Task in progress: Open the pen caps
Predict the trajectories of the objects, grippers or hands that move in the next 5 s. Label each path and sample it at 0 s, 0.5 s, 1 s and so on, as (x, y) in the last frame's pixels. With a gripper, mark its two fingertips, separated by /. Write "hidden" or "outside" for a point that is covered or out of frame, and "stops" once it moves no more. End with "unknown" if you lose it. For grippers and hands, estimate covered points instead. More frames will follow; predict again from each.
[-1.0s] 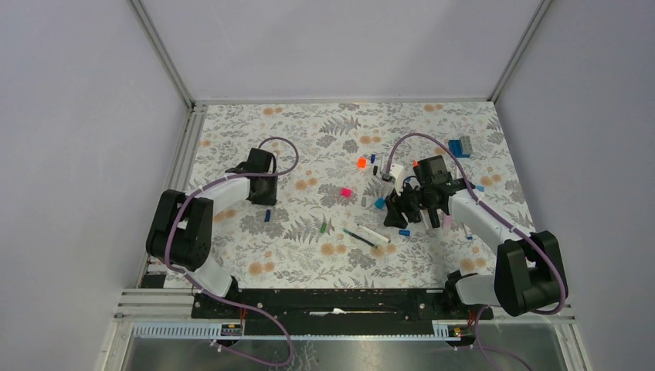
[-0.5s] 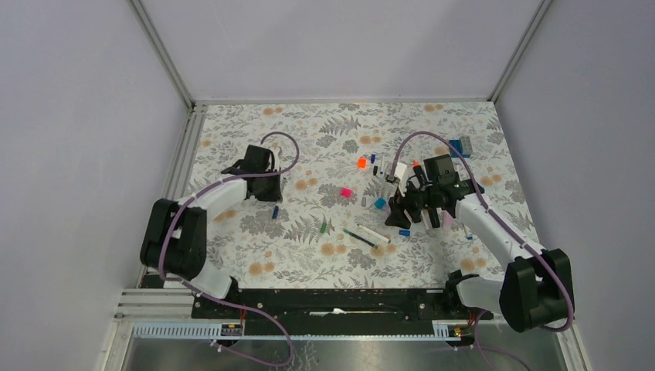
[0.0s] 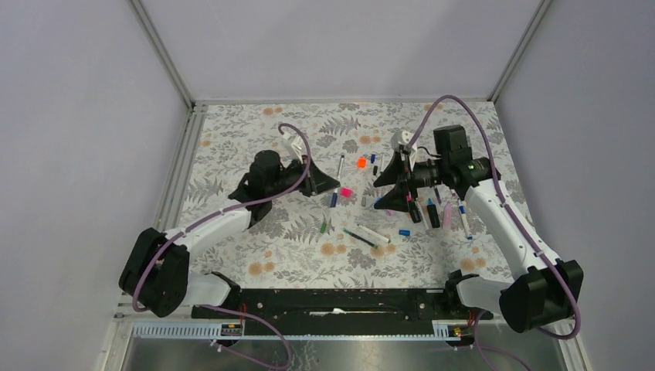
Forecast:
white pen body: (338, 178) (370, 179) (379, 178) (382, 178) (384, 178) (386, 176) (402, 115) (393, 215) (392, 226) (387, 234) (387, 232)
dark blue pen cap: (334, 200) (367, 202) (377, 201) (380, 201) (382, 202) (385, 202) (375, 223) hidden hidden hidden (343, 234)
robot's left gripper: (339, 183)/(340, 183) (374, 183)/(374, 184) (381, 182)/(382, 182) (358, 184)/(370, 192) (379, 198)/(386, 201) (393, 200)/(393, 200) (381, 219)/(382, 220) (336, 197)/(337, 198) (330, 216)/(332, 216) (335, 232)/(337, 232) (329, 220)/(340, 223)
robot's right gripper: (374, 205)/(374, 185) (373, 174)/(375, 175) (375, 170)/(375, 170) (380, 173)/(380, 173) (380, 173)/(380, 173) (382, 168)/(382, 168) (398, 107)/(398, 107) (386, 209)/(386, 209) (385, 223)/(386, 223) (384, 228)/(388, 224) (393, 214)/(404, 202)

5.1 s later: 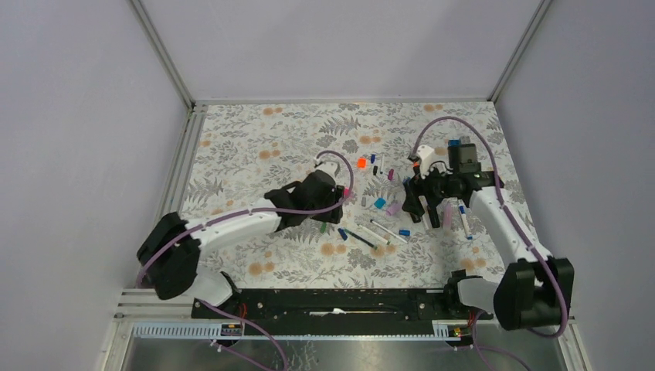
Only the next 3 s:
robot's left gripper: (325, 209)/(341, 213) (229, 117)/(259, 109) (220, 118)/(252, 114) (220, 123)/(251, 119) (220, 123)/(251, 120) (226, 127)/(256, 124) (228, 134)/(258, 131)
robot's right gripper: (402, 208)/(417, 193) (458, 127)/(496, 119) (480, 107)/(524, 105) (476, 111)/(519, 109) (476, 116)/(517, 115) (472, 123)/(510, 124) (471, 126)/(508, 126)

